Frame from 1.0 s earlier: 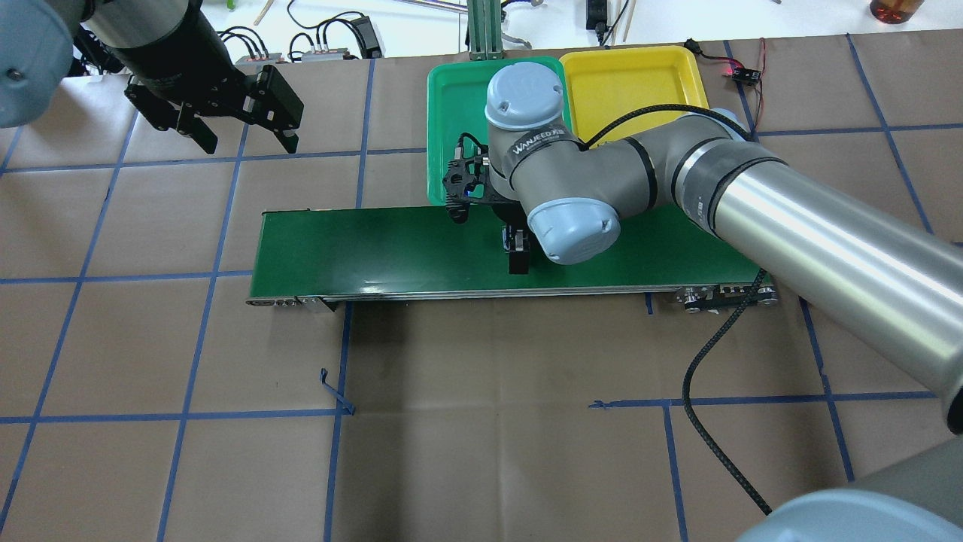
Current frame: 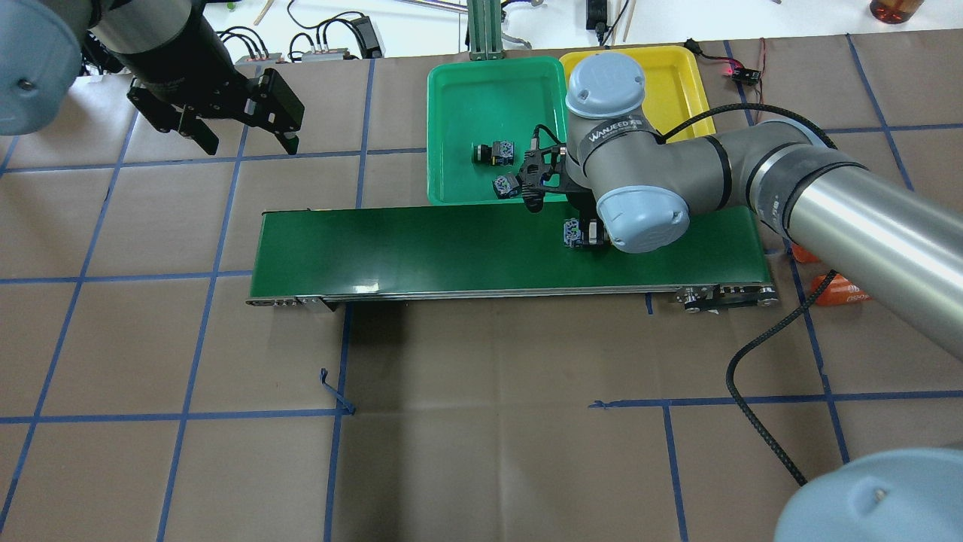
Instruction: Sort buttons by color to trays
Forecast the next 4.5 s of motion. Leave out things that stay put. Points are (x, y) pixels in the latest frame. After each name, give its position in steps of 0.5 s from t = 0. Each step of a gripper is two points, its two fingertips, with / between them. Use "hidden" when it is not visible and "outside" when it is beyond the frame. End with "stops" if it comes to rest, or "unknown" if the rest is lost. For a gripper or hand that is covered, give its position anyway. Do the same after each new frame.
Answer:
yellow push button: (585, 232) (626, 202) (659, 153) (659, 138) (653, 159) (655, 172) stops
robot's right gripper: (588, 247)/(588, 221) (625, 222)/(623, 199) (671, 156)/(667, 133) (662, 136)/(657, 116) (665, 174)/(659, 150) (689, 145)/(680, 100) (693, 128)/(719, 82) (685, 150)/(752, 133) (665, 147)/(742, 149) (669, 142)/(749, 147)

